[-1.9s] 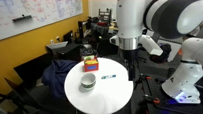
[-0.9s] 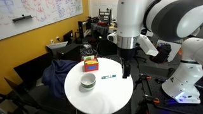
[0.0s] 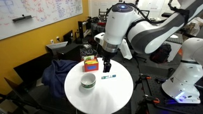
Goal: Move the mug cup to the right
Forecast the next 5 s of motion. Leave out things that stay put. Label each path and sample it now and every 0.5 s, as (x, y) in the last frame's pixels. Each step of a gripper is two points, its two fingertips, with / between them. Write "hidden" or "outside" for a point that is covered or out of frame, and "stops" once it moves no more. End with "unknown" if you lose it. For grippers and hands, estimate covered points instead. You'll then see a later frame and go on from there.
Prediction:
gripper: (103, 61)/(104, 72) (99, 60)/(104, 70) (92, 62)/(101, 70) (90, 69)/(100, 75) (90, 70)/(100, 76) (90, 72)/(100, 78) (89, 73)/(99, 78) (90, 79)/(100, 83) (90, 80)/(100, 85) (90, 82)/(97, 85) (92, 84)/(93, 85)

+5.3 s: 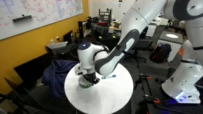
white and green mug: (86, 82) (86, 82) (86, 82) (87, 82) (89, 82) (92, 83) (94, 85) (98, 86) (103, 87) (107, 87) (111, 88)
gripper: (92, 84)/(93, 85) (92, 84)/(93, 85) (92, 84)/(93, 85) (93, 85)/(94, 85) (95, 85)/(96, 85) (98, 86)/(99, 86) (101, 87)/(102, 88) (104, 89)/(106, 89) (109, 90)/(110, 90) (113, 91)/(114, 91) (116, 92)/(122, 94)

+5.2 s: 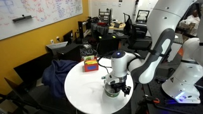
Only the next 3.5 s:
gripper: (116, 92)/(124, 95) (115, 90)/(126, 95) (117, 89)/(128, 94) (118, 87)/(129, 92) (118, 84)/(129, 90) (118, 78)/(128, 86) (117, 73)/(126, 82) (117, 70)/(124, 79)

